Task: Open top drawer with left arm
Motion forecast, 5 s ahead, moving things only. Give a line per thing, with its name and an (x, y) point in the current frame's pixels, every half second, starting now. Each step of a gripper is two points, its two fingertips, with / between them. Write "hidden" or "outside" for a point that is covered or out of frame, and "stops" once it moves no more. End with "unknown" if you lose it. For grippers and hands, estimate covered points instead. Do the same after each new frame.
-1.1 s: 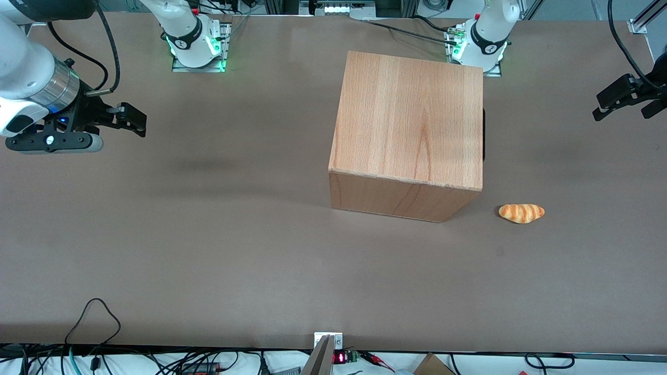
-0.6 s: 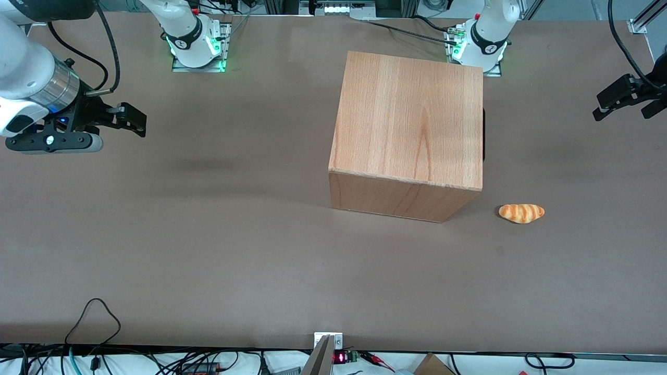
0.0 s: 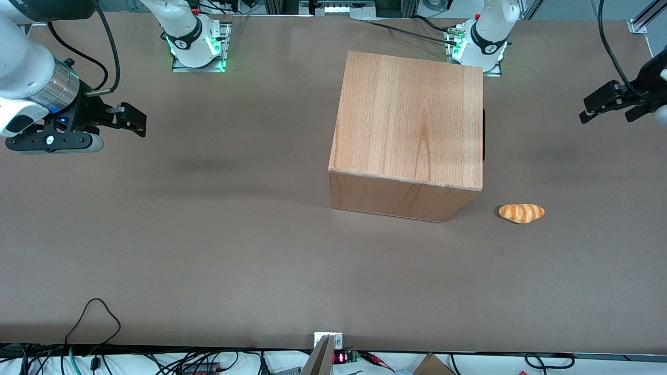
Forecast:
wooden top drawer with black handle: (419, 135) (419, 135) (419, 135) (419, 135) (419, 135) (419, 135) (419, 135) (420, 135) (429, 136) (445, 138) (460, 140)
right gripper: (582, 121)/(585, 102) (549, 126)/(552, 109) (519, 135)/(522, 120) (502, 139)/(506, 125) (491, 142)/(494, 129) (482, 144)/(484, 132) (482, 144)/(484, 134) (483, 144)/(484, 135) (490, 146)/(491, 137) (504, 150)/(505, 142) (520, 152)/(521, 143)

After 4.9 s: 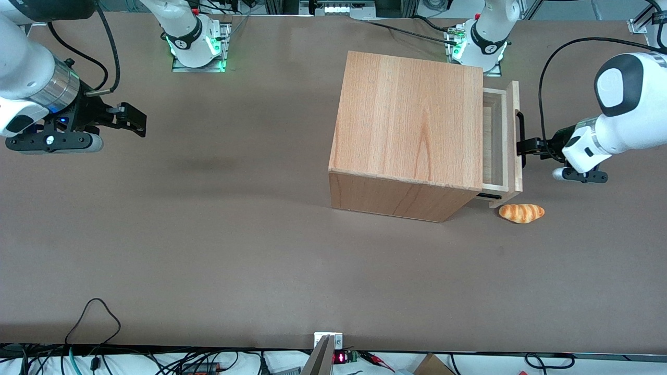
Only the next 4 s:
wooden top drawer with black handle: (457, 140) (473, 141) (487, 142) (495, 144) stops
right gripper: (517, 152)/(518, 143) (535, 154)/(536, 145) (550, 154)/(551, 144) (559, 152)/(560, 144) (580, 149)/(585, 137) (599, 142)/(606, 126) (598, 138)/(604, 119) (594, 134)/(599, 113) (590, 130)/(594, 107)

